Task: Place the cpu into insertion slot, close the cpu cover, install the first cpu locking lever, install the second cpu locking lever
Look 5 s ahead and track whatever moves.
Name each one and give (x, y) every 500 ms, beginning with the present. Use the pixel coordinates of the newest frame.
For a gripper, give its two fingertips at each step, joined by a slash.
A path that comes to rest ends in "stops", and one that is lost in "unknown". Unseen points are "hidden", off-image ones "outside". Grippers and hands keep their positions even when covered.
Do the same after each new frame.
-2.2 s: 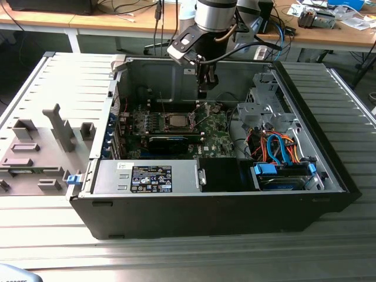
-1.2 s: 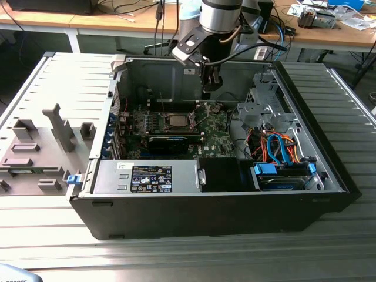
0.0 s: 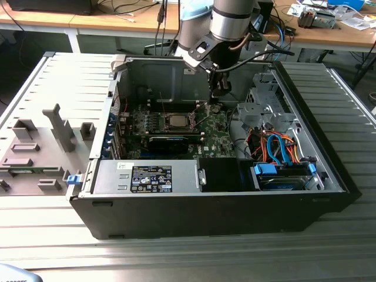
gripper: (212, 103)/(212, 103) (213, 105)/(213, 104) (214, 106)/(214, 105) (214, 106)/(214, 106) (215, 107)/(215, 107) (215, 107)/(215, 107) (215, 108)/(215, 108) stops

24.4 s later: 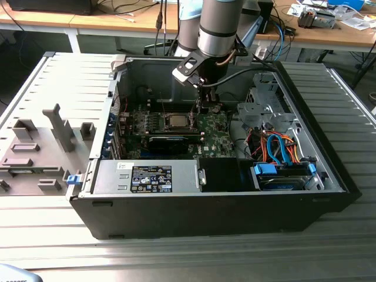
metal CPU socket cover: (194, 112) (194, 112) (193, 112) (193, 112) (192, 112) (192, 112) (184, 117) (179, 120) stops
gripper: (203, 114)/(203, 114) (202, 114)/(202, 113) (201, 114)/(201, 113) (200, 114)/(200, 113) (200, 114)/(200, 113) (199, 114)/(199, 113) (198, 114)/(198, 114) (197, 114)/(197, 114) (196, 114)/(196, 114) stops

